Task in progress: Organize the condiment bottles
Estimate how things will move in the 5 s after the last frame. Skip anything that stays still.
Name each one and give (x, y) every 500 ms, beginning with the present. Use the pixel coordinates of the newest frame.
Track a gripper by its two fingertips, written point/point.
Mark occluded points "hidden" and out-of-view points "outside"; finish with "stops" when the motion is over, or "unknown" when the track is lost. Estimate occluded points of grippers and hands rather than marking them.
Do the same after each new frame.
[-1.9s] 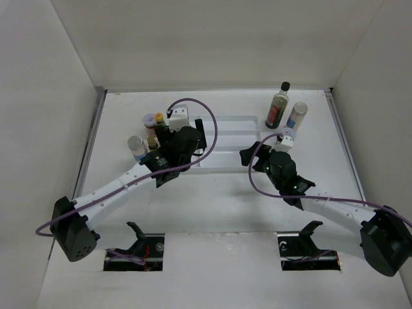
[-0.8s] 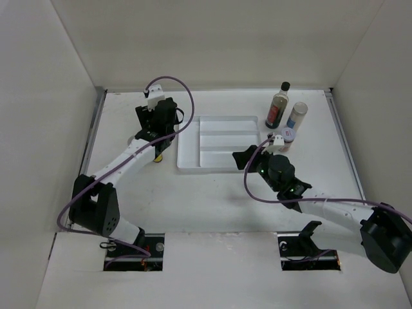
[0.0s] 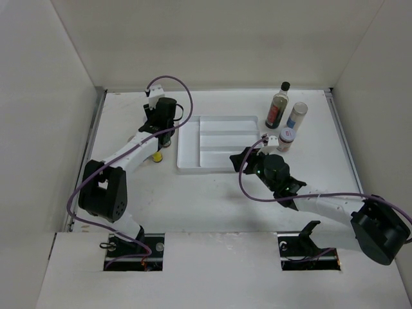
green-labelled sauce bottle with yellow cap: (163, 131) hidden (192, 116) (192, 116) (192, 116) (192, 116) (192, 116) (192, 116) (192, 116) (192, 116) hidden
robot's left gripper: (155, 118)/(163, 116) (161, 96)/(169, 94) (182, 100)/(189, 99) (184, 103)/(194, 101) (168, 103)/(187, 98) (138, 139)/(153, 132) (145, 141)/(156, 136) (147, 139)/(156, 136) (149, 136)/(156, 133) (175, 117)/(182, 115) (185, 117)/(192, 116)

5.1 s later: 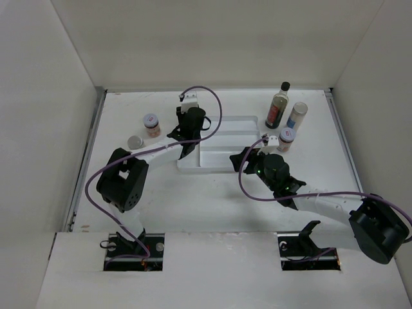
blue-labelled shaker with silver lid: (138, 149) (138, 149) (138, 149) hidden hidden (180, 136) hidden hidden (187, 144) stops
robot's left gripper: (186, 118)/(192, 117) (175, 119)/(194, 115) (129, 134)/(147, 123) (126, 144)/(141, 134) (128, 142)/(139, 134) (157, 131)/(170, 125) (177, 132)/(191, 129) (176, 131)/(195, 127) (140, 121)/(157, 110) (142, 123)/(157, 114) (142, 122)/(155, 115)

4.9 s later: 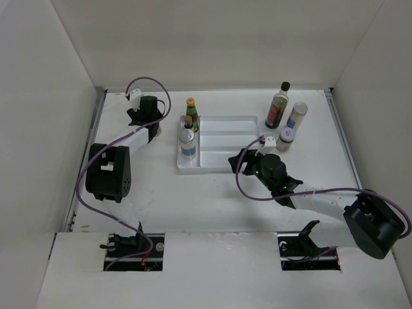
short jar with white lid: (152, 126) (152, 126) hidden hidden (173, 104) hidden hidden hidden (214, 156) stops
robot's left gripper: (143, 121)/(154, 115) (142, 122)/(156, 114) (143, 124)/(158, 115) (146, 124)/(158, 117) (148, 110)/(163, 103) (198, 124)/(214, 123) (204, 142)/(219, 143) (206, 152)/(220, 154) (198, 152)/(221, 154) (172, 149)/(195, 146) (146, 152)/(168, 142)
robot's right gripper: (229, 158)/(244, 157) (229, 158)/(244, 157) (229, 158)/(244, 157) (229, 158)/(244, 157) (229, 157)/(245, 156) (249, 150)/(257, 151) (252, 148)/(262, 150) (252, 147)/(265, 149) (263, 143)/(281, 150) (281, 134)/(300, 144) (279, 131)/(292, 137)

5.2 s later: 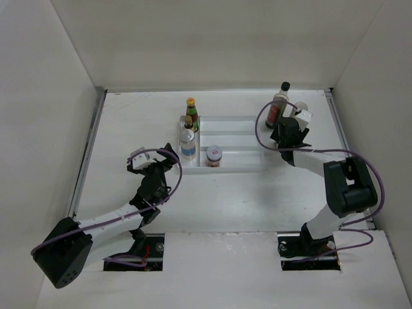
short jar with white lid: hidden (248, 135) (217, 133) stops
tall dark bottle with black cap: (277, 107) (277, 107) (277, 107) (277, 107) (277, 107) hidden (277, 107) (277, 104) (261, 101) (222, 104) (216, 109)
robot's right gripper: (279, 132)/(292, 138) (242, 126)/(257, 129) (207, 125)/(221, 125) (210, 128)/(225, 127) (209, 123)/(227, 123) (278, 82)/(298, 91) (273, 89)/(292, 95) (281, 87)/(289, 89) (255, 64)/(264, 65) (219, 79)/(227, 79) (213, 92)/(220, 92)

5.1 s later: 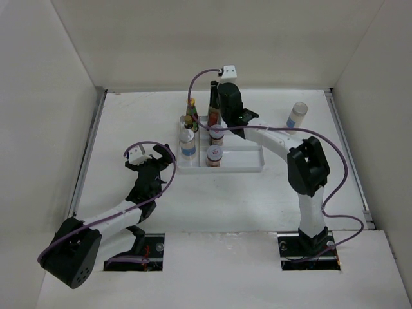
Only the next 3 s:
blue-labelled shaker with silver lid: (296, 118) hidden hidden hidden hidden (252, 131) (252, 132)
robot's right gripper: (212, 92)/(220, 92) (226, 90)/(247, 90) (291, 103)/(310, 110) (290, 110)/(304, 114) (257, 111)/(272, 113) (248, 126)/(262, 126) (244, 125)/(265, 128)

